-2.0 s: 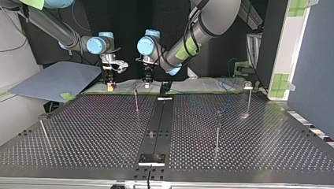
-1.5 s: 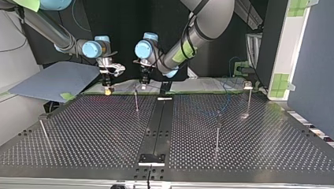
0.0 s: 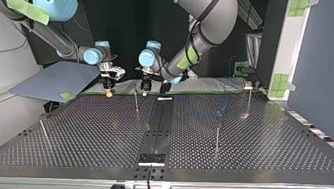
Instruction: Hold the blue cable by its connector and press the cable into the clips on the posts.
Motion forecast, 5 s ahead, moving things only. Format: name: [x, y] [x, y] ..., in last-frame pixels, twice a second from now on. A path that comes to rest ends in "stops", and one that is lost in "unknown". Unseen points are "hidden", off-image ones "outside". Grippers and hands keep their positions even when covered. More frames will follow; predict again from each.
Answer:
blue cable: [186, 102] [185, 107] [184, 109] [185, 111] [185, 112] [184, 109] [184, 105] stops
robot's left gripper: [145, 95] [146, 99] [147, 103] [148, 103] [148, 101] [150, 98] [144, 97] [139, 92] [141, 87] [138, 84] [137, 84]
robot's right gripper: [111, 92] [110, 96] [109, 99] stops

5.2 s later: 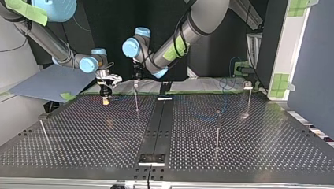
robot's left gripper: [137, 84] [137, 84] [137, 82] [137, 83] [137, 84] [141, 84] [149, 78] [160, 70] [171, 62] [180, 52] [187, 43]
robot's right gripper: [108, 100] [108, 100] [108, 100] [108, 100] [107, 100] [107, 100] [107, 100] [107, 100] [107, 99] [101, 100] [95, 104]

